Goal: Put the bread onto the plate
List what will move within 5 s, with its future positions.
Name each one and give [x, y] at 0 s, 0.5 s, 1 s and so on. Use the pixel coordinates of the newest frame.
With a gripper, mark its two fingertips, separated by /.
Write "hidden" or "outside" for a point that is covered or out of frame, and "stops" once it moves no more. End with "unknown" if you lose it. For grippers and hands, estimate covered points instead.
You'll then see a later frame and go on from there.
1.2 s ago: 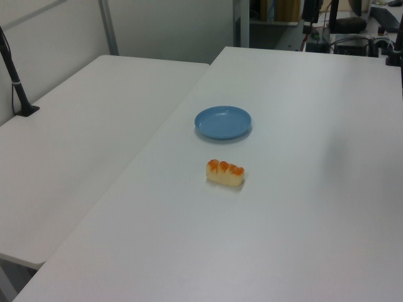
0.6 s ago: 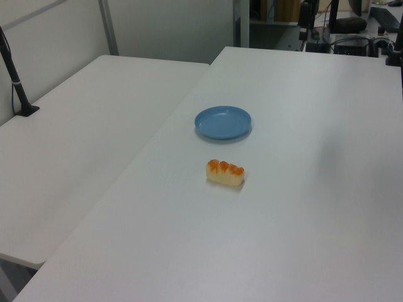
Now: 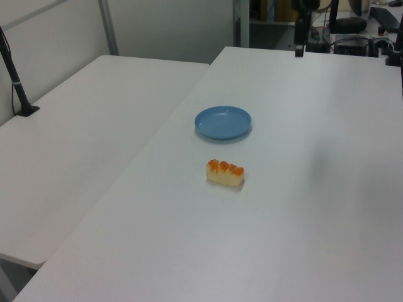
bread roll: [225, 173] [225, 173] [225, 173] [225, 173] [225, 173] [221, 156] [222, 120] [230, 99] [231, 107] [227, 116] [229, 118]
gripper: [304, 44]/[300, 56] [265, 92]/[257, 107] [245, 138]/[232, 154] [235, 155]/[220, 171] [235, 158]/[222, 176] [232, 172]/[224, 182] [225, 118]/[220, 122] [243, 96]/[240, 101] [239, 110]/[236, 114] [235, 112]/[228, 122] [236, 96]/[227, 110]

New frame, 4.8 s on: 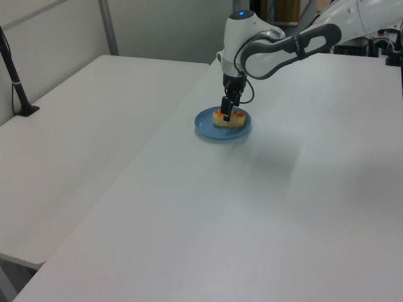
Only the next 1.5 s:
gripper: [236, 107]/[227, 121] [268, 54]/[256, 67] outside/[310, 8] [319, 9]/[306, 19]

